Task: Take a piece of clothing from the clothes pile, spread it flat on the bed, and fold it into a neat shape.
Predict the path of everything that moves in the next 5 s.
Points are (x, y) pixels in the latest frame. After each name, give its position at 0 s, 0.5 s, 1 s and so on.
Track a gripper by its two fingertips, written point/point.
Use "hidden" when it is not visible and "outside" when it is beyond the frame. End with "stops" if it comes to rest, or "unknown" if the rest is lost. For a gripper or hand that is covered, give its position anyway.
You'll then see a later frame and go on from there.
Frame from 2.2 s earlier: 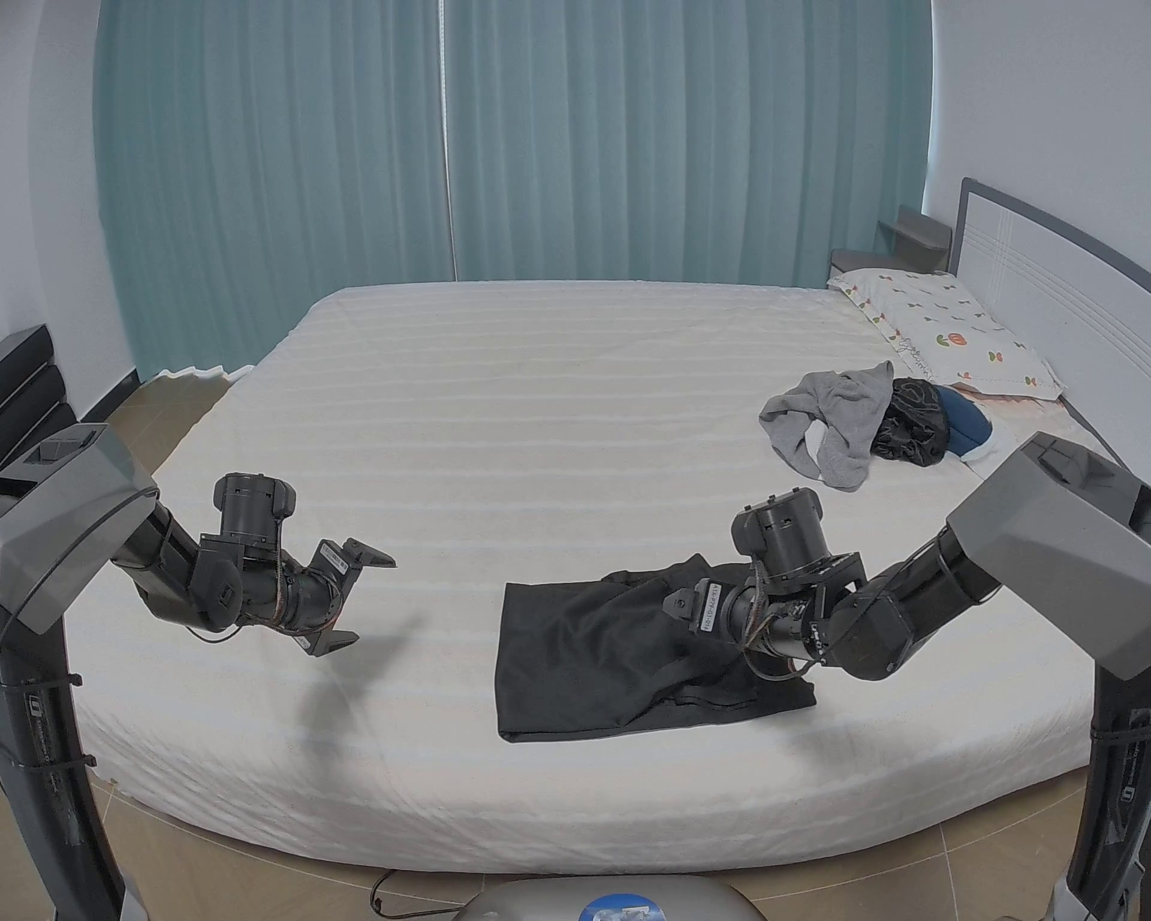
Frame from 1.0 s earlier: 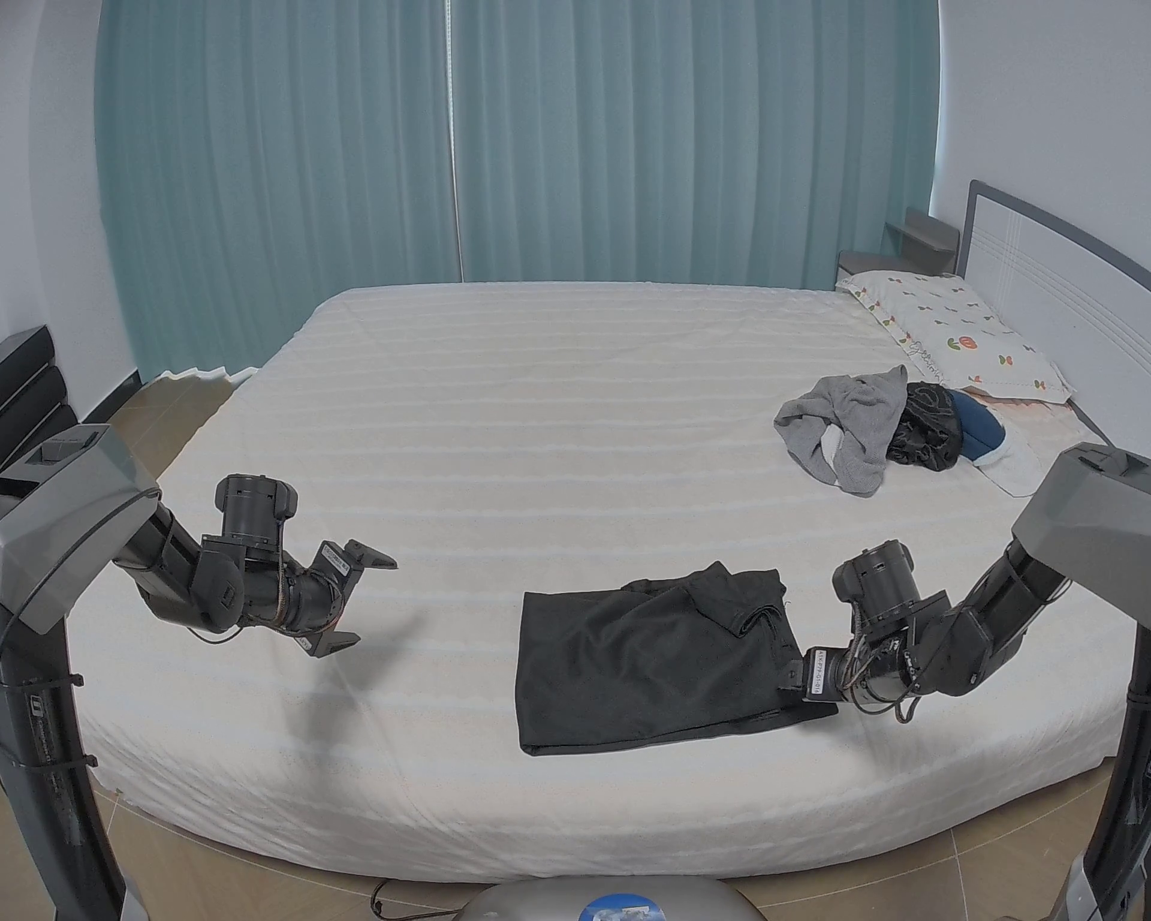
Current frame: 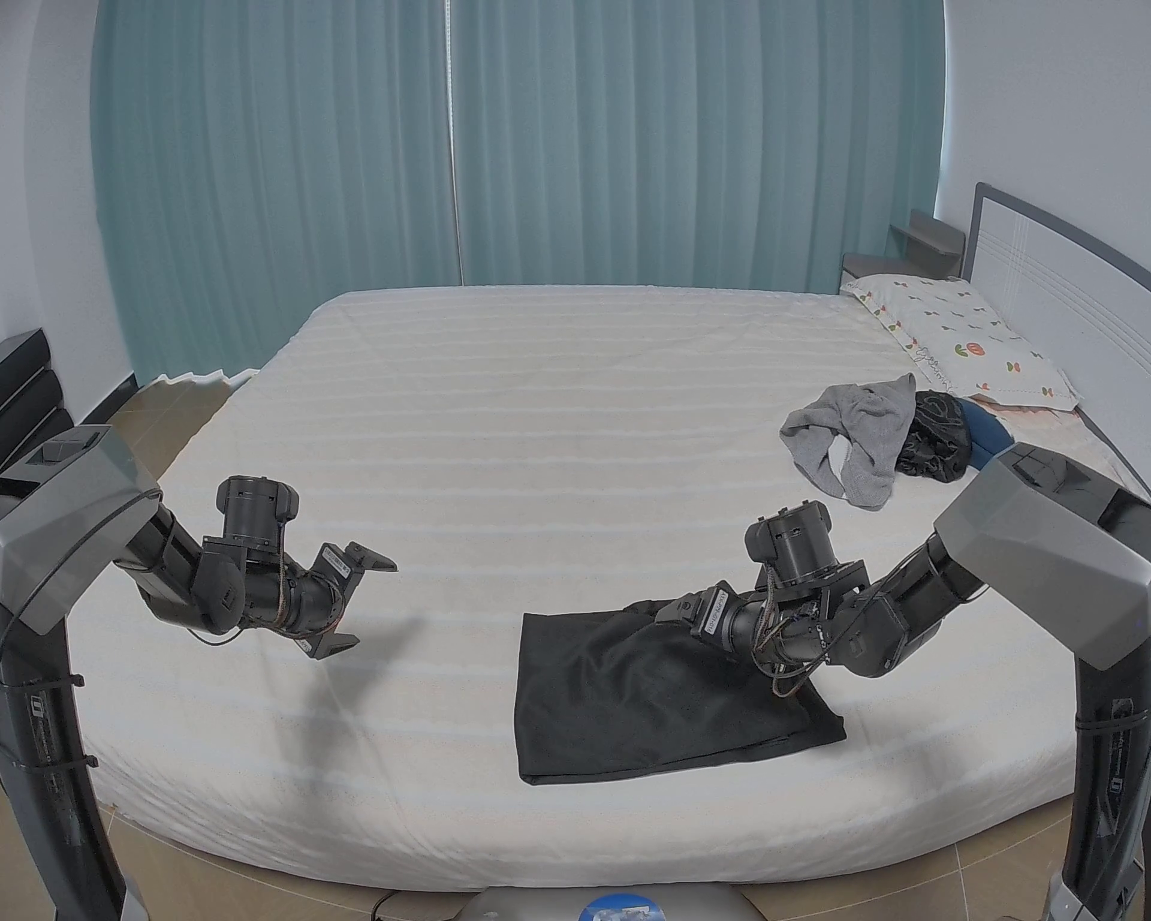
black trousers: (665, 687) (665, 687) (665, 687) (654, 688) (599, 693) (586, 700) (587, 699) stops
robot's left gripper: (358, 639)/(394, 570) (358, 638)/(394, 569) (358, 638)/(394, 568) (372, 650)/(411, 581) (387, 646)/(433, 582) (396, 641)/(445, 581) (401, 646)/(450, 587) (413, 638)/(463, 581) (429, 644)/(487, 597) (458, 625)/(461, 622) (449, 622)/(453, 619)
robot's right gripper: (664, 609)/(730, 646) (697, 568)/(757, 608) (749, 548)/(803, 590) (750, 548)/(804, 591) (715, 558)/(769, 600) (657, 575)/(716, 609) (688, 597)/(694, 600) (712, 587)/(715, 588) (720, 588)/(724, 589) stops

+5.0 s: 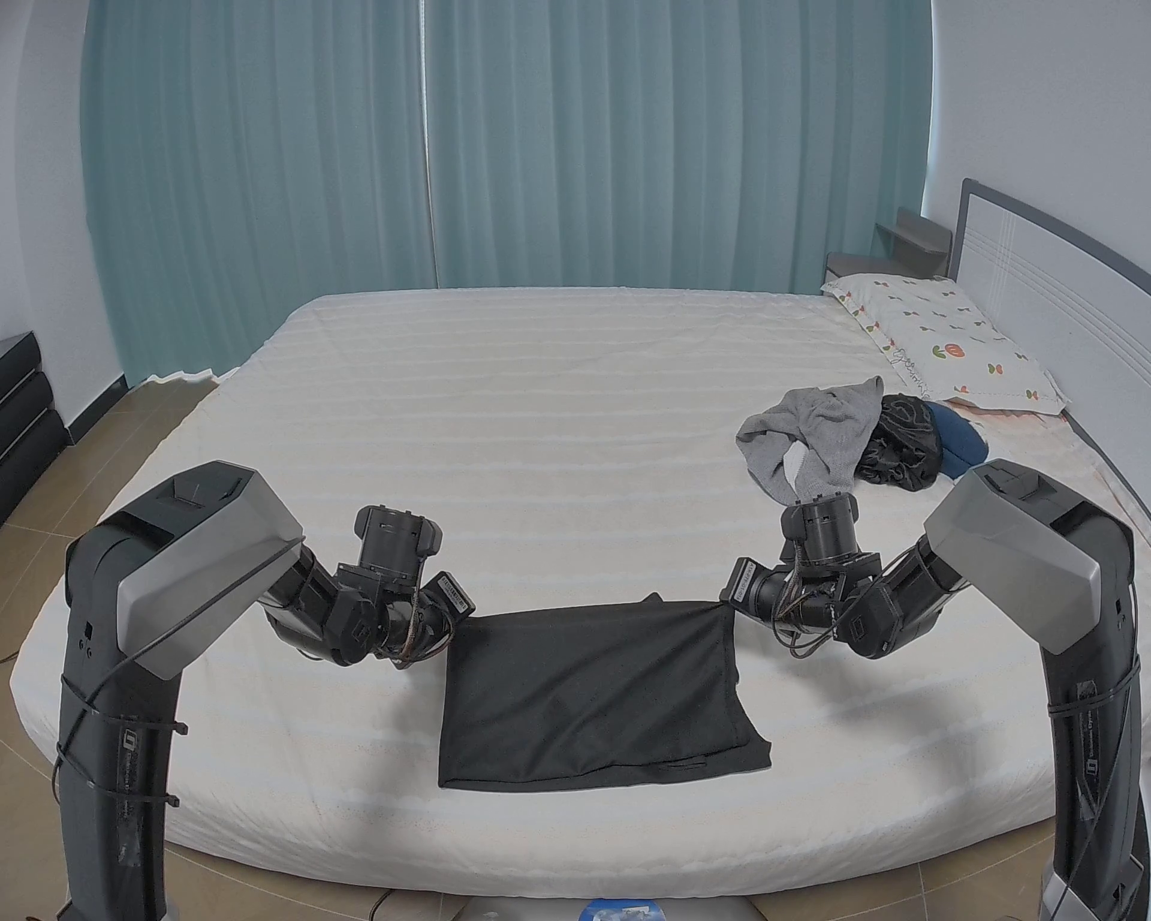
robot's left gripper: (449, 622)/(453, 619) (422, 643)/(475, 590) (395, 647)/(442, 586) (391, 642)/(437, 581) (391, 642)/(437, 580) (390, 638)/(436, 576) (390, 638)/(436, 576) (390, 639)/(436, 577) (391, 641)/(438, 580) (394, 643)/(441, 582) (410, 644)/(462, 586)
robot's right gripper: (729, 586)/(732, 588) (694, 603)/(752, 635) (684, 676)/(745, 693) (687, 690)/(749, 702) (692, 703)/(742, 710) (739, 707)/(743, 707) (755, 728)/(759, 728) (712, 646)/(772, 663) (700, 596)/(756, 626) (721, 594)/(729, 599) (732, 580)/(735, 582)

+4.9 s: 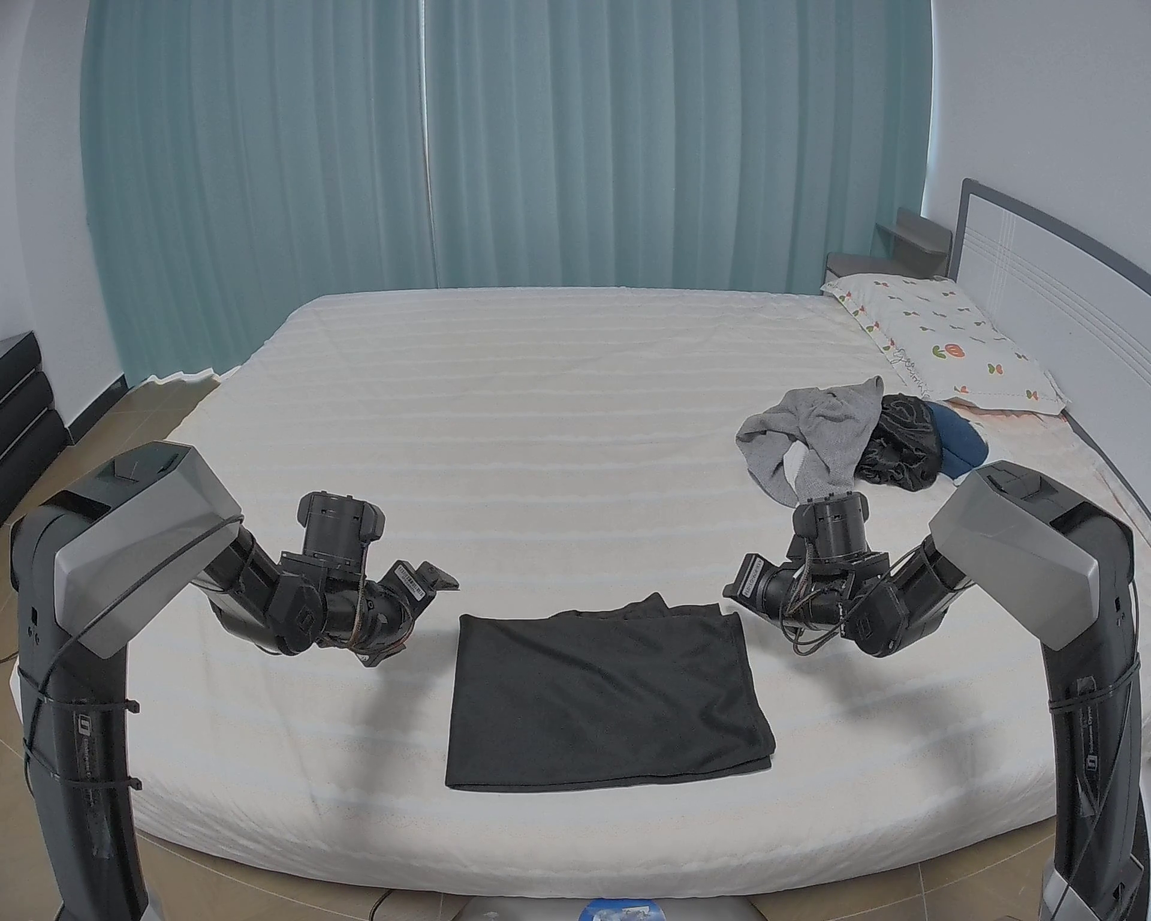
robot's left gripper: (406, 644)/(457, 587) (412, 644)/(464, 587) (413, 644)/(464, 586) (419, 646)/(474, 593) (434, 641)/(489, 589) (466, 622)/(470, 620) (460, 626)/(463, 623) (447, 624)/(450, 621) (413, 639)/(465, 583) (396, 686)/(446, 625) (404, 676)/(459, 623)
robot's right gripper: (730, 581)/(733, 583) (700, 584)/(753, 616) (718, 605)/(723, 608) (733, 593)/(736, 595) (738, 596)/(741, 597) (736, 595)/(739, 597) (738, 593)/(741, 594) (732, 589)/(749, 600) (722, 591)/(776, 627) (753, 668)/(805, 710) (769, 650)/(808, 702)

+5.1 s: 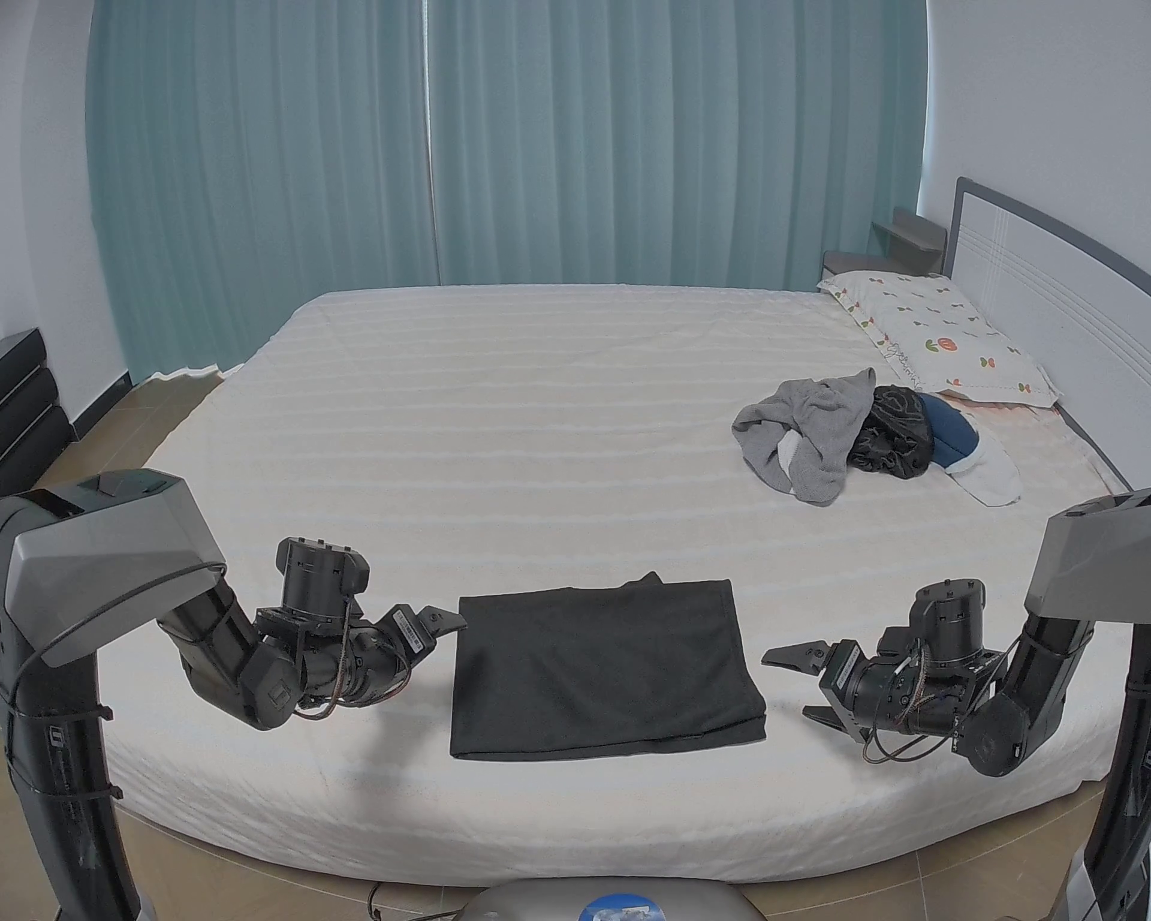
black trousers: (602, 671) (602, 671) (602, 671) (601, 670) (598, 669) (596, 669) (595, 668) (583, 669) (577, 671) (581, 678) (583, 681)
robot's left gripper: (405, 672)/(463, 625) (443, 660)/(502, 624) (457, 665)/(513, 638) (477, 656)/(483, 653) (475, 653)/(480, 650) (464, 643)/(469, 640) (452, 633)/(457, 629) (442, 636)/(447, 632) (438, 635)/(443, 632) (442, 645)/(447, 641) (416, 669)/(472, 623)

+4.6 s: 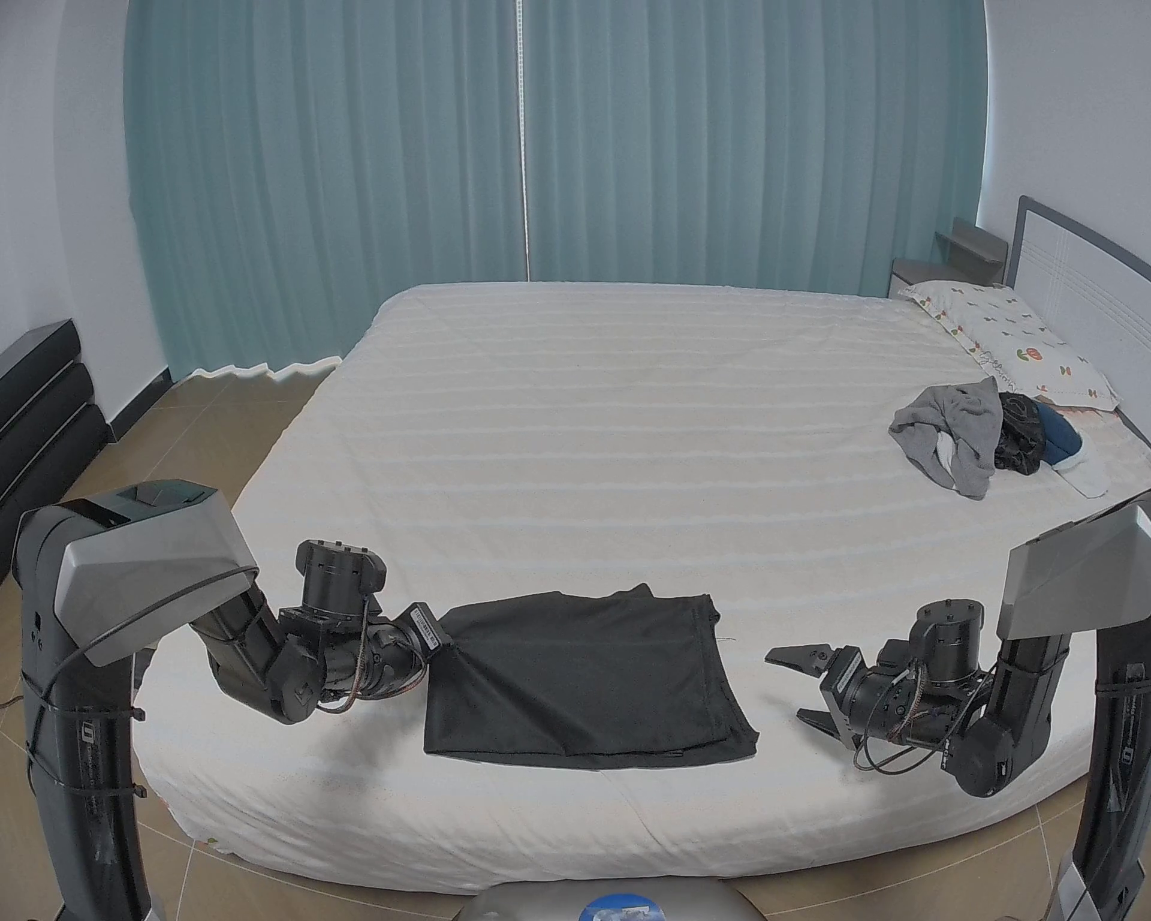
robot's left gripper: (443, 647)/(449, 642) (409, 667)/(464, 620) (356, 618)/(412, 563) (252, 530)/(316, 474) (119, 501)/(184, 454) outside/(7, 558) outside outside outside/(19, 728) (23, 741)/(104, 784) (56, 758)/(140, 815)
robot's right gripper: (773, 647)/(802, 703) (775, 646)/(808, 698) (822, 615)/(876, 644) (953, 562)/(1012, 572) (1041, 636)/(1091, 630) (1148, 726)/outside outside (1110, 793)/outside (1079, 811)/(1150, 735) (1085, 772)/outside (1084, 771)/(1140, 733)

